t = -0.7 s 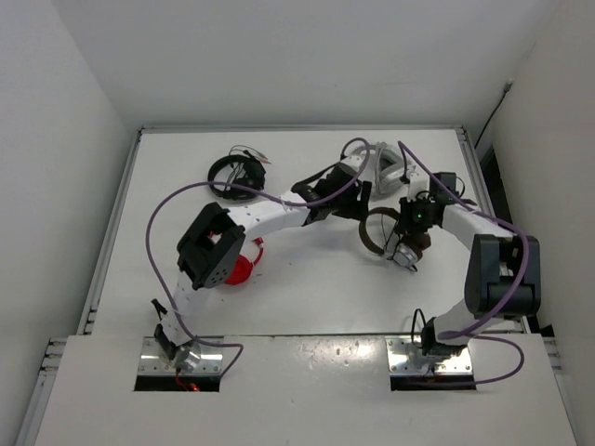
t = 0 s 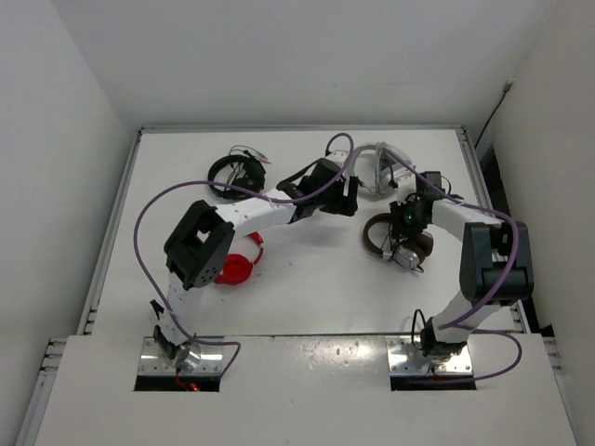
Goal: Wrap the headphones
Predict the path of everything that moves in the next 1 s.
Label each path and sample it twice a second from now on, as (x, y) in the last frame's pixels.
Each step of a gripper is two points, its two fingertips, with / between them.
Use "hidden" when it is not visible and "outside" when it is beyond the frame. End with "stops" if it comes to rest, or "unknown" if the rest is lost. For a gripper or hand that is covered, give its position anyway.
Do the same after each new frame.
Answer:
robot's left gripper: (332, 202)/(356, 208) (328, 194)/(356, 201) (275, 181)/(305, 189)
robot's right gripper: (394, 236)/(399, 235) (392, 224)/(400, 221) (406, 206)/(436, 198)

